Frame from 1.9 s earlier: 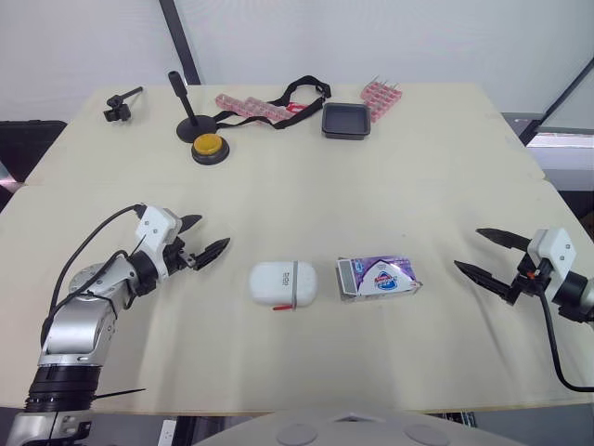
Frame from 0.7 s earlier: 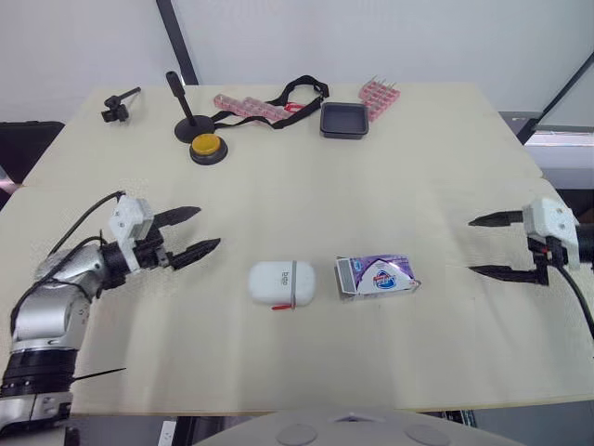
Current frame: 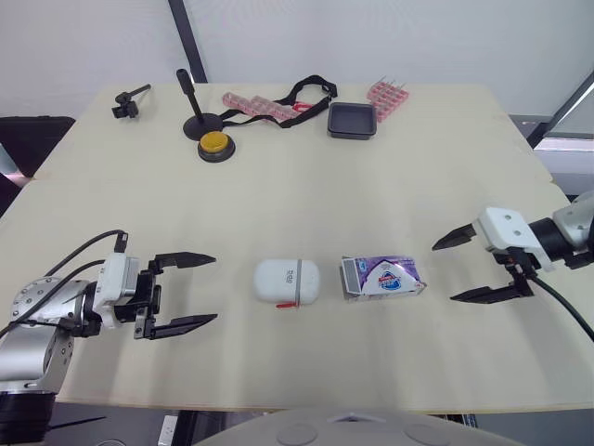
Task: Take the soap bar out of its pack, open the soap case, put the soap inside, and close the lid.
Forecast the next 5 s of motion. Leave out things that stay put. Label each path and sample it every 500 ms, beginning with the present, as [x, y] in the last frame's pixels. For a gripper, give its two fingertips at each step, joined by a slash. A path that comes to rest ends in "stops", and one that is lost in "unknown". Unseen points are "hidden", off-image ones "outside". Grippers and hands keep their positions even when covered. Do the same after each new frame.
purple and white soap pack: [381, 277] [381, 277] [381, 277] [380, 277] [377, 277] [392, 277] [406, 268] [448, 232] [489, 197] [497, 199] [495, 207]
left gripper: [216, 259]/[218, 315] [222, 258]/[223, 313] [222, 263]/[223, 318] [224, 263]/[225, 319] [224, 261]/[226, 316] [224, 259]/[226, 313] [224, 257]/[227, 310] [226, 255]/[229, 308] [229, 251]/[232, 304] [230, 248]/[234, 299] [232, 245]/[237, 297]
right gripper: [432, 249]/[450, 298] [411, 249]/[425, 295] [403, 254]/[416, 298] [407, 257]/[413, 286] [407, 257]/[411, 283] [422, 253]/[428, 278] [438, 244]/[442, 269] [489, 218]/[484, 240] [525, 206]/[509, 216] [533, 213]/[504, 215] [508, 217]/[477, 237]

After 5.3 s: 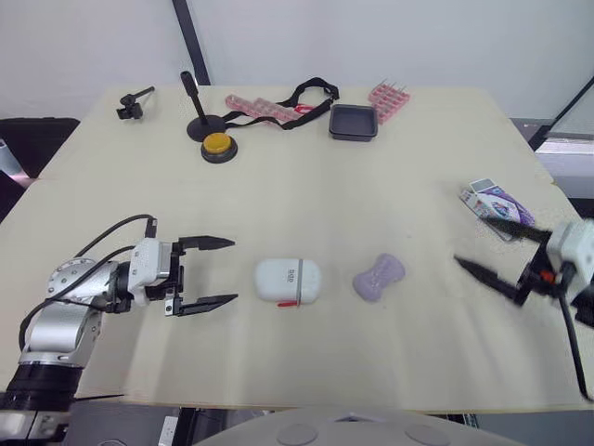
white soap case body: [276, 282] [276, 282] [276, 282] [277, 281] [280, 278] [281, 276] [282, 278] [283, 280] [283, 281] [284, 277] [296, 260]
white soap case lid: [308, 282] [308, 282] [308, 282] [308, 282] [312, 278] [314, 275] [314, 277] [315, 280] [316, 281] [316, 277] [329, 259]
left gripper: [235, 243]/[239, 295] [263, 240]/[258, 289] [276, 254]/[271, 302] [280, 253]/[277, 300] [283, 256]/[281, 296] [283, 256]/[280, 294] [285, 256]/[282, 297] [288, 256]/[284, 300] [290, 256]/[286, 302] [290, 252]/[287, 297] [301, 235]/[299, 281]
right gripper: [480, 218]/[454, 257] [450, 285]/[439, 334] [451, 283]/[439, 330] [454, 279]/[440, 324] [456, 281]/[442, 325] [457, 281]/[443, 326] [457, 281]/[445, 327] [458, 282]/[446, 328] [459, 284]/[447, 329] [458, 281]/[447, 325] [430, 256]/[419, 289]

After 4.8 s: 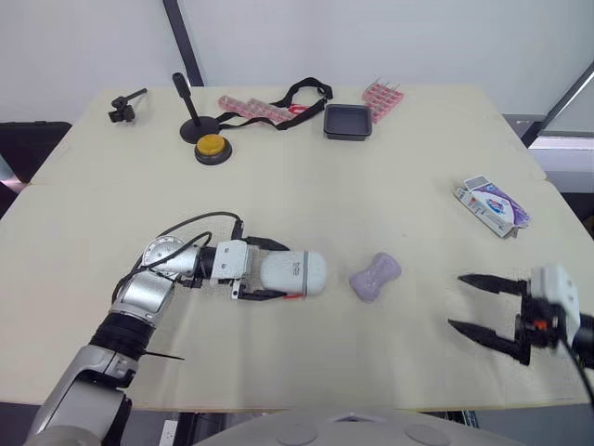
white soap case body: [285, 273] [312, 240] [316, 240] [316, 240] [316, 240] [316, 240] [313, 242] [312, 244] [312, 245] [308, 242] [303, 242]
white soap case lid: [316, 273] [349, 239] [355, 239] [355, 239] [356, 240] [366, 246] [443, 242] [466, 240] stops
grey ribbed soap tray: hidden hidden hidden hidden hidden hidden [322, 242] [322, 244] [322, 245] [318, 242] [310, 242]
left gripper: [290, 249]/[287, 294] [317, 215]/[318, 263] [323, 214]/[324, 262] [323, 214]/[324, 262] [323, 214]/[324, 262] [321, 215]/[323, 262] [316, 217]/[320, 264] [315, 220]/[318, 266] [315, 221]/[318, 268] [311, 218]/[314, 265] [306, 219]/[306, 263]
right gripper: [458, 277]/[447, 321] [389, 226]/[376, 241] [357, 229]/[340, 241] [356, 228]/[339, 238] [360, 236]/[345, 244] [371, 242]/[357, 252] [449, 236]/[435, 252] [472, 232]/[461, 250] [465, 226]/[455, 251] [452, 235]/[438, 271] [447, 276]/[435, 324]

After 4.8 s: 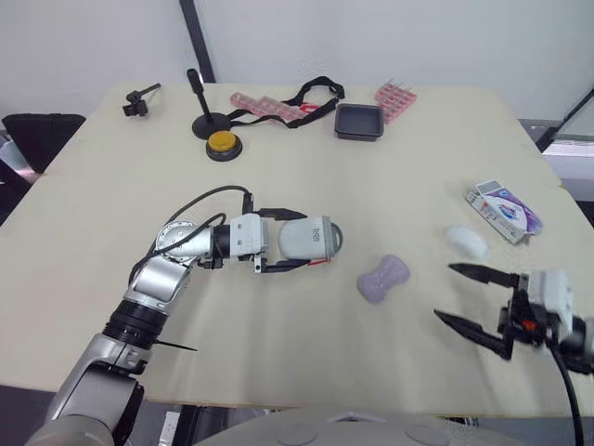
white soap case body: [305, 239] [300, 246] [304, 256] [291, 251] [277, 249] [269, 250] [265, 251] stops
grey ribbed soap tray: [314, 239] [304, 247] [322, 262] stops
left gripper: [308, 216]/[311, 261] [303, 224]/[300, 266] [310, 236]/[303, 275] [296, 230]/[287, 269] [283, 228]/[273, 268] [279, 227]/[269, 268] [278, 213]/[277, 259] [256, 247]/[264, 299] [247, 286]/[254, 343] [260, 286]/[266, 345] [263, 284]/[271, 342]
right gripper: [447, 265]/[433, 310] [447, 293]/[437, 345] [447, 291]/[436, 342] [444, 291]/[434, 341] [442, 289]/[433, 339] [443, 289]/[434, 339] [441, 275]/[436, 327] [399, 250]/[407, 301] [365, 249]/[385, 294] [356, 256]/[381, 298] [359, 263]/[378, 292]

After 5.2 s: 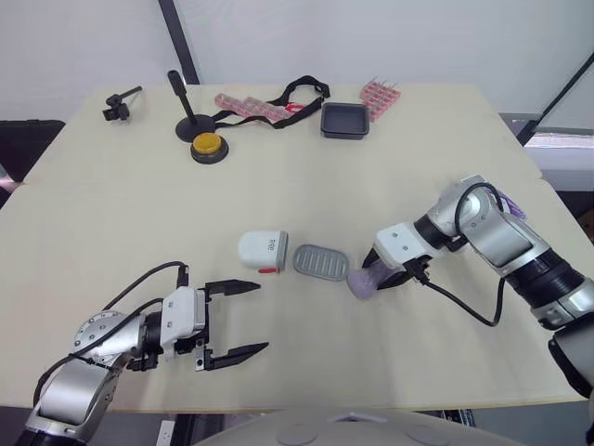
purple soap bar: [372, 276] [381, 282] [351, 260] [315, 253] [320, 257] [322, 258] stops
left gripper: [261, 286]/[269, 343] [260, 287]/[267, 342] [254, 281]/[264, 333] [250, 269]/[263, 318] [250, 269]/[264, 318] [256, 249]/[265, 297] [264, 225]/[265, 270] [272, 217]/[264, 259] [276, 227]/[265, 266] stops
right gripper: [362, 267]/[377, 289] [369, 272]/[384, 295] [343, 249]/[349, 273] [311, 240]/[308, 263] [318, 242]/[313, 265] [354, 261]/[347, 294] [398, 284]/[389, 330] [431, 295]/[419, 348] [439, 290]/[426, 344] [436, 294]/[424, 348] [436, 297]/[424, 351]

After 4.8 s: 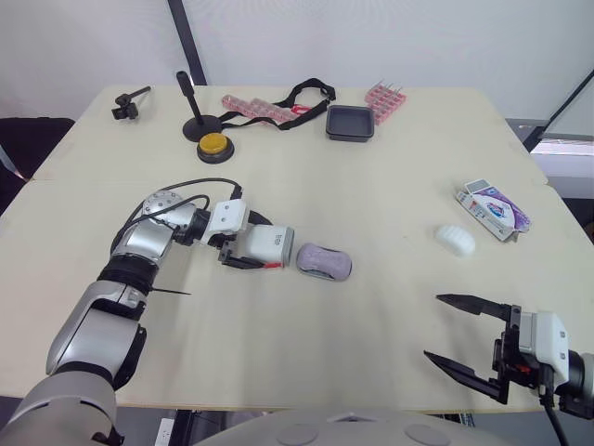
purple soap bar: [324, 260] [324, 260] [324, 260] [324, 260] [324, 260] [324, 260] [322, 260] [321, 257] [349, 257] [349, 263] [341, 260]
white soap case body: [268, 245] [268, 246] [266, 249] [264, 255] [262, 260] [261, 262] [261, 262] [261, 262] [278, 258] [295, 257] [300, 258]
grey ribbed soap tray: [321, 263] [321, 263] [321, 263] [321, 263] [321, 263] [321, 263] [321, 262] [321, 260] [347, 260] [348, 266] [340, 263]
left gripper: [273, 225]/[265, 265] [273, 226]/[267, 267] [273, 229]/[266, 270] [271, 234]/[263, 275] [268, 239]/[259, 280] [267, 241]/[258, 282] [267, 241]/[258, 282] [267, 241]/[258, 281] [283, 237]/[277, 278] [300, 236]/[294, 277] [304, 237]/[299, 279]
right gripper: [435, 296]/[423, 350] [436, 298]/[425, 353] [422, 289]/[412, 343] [386, 267]/[376, 315] [349, 244]/[340, 286] [330, 239]/[320, 278] [324, 244]/[315, 278] [323, 244]/[315, 275] [350, 242]/[347, 277] [348, 248]/[346, 282] [339, 246]/[338, 279]

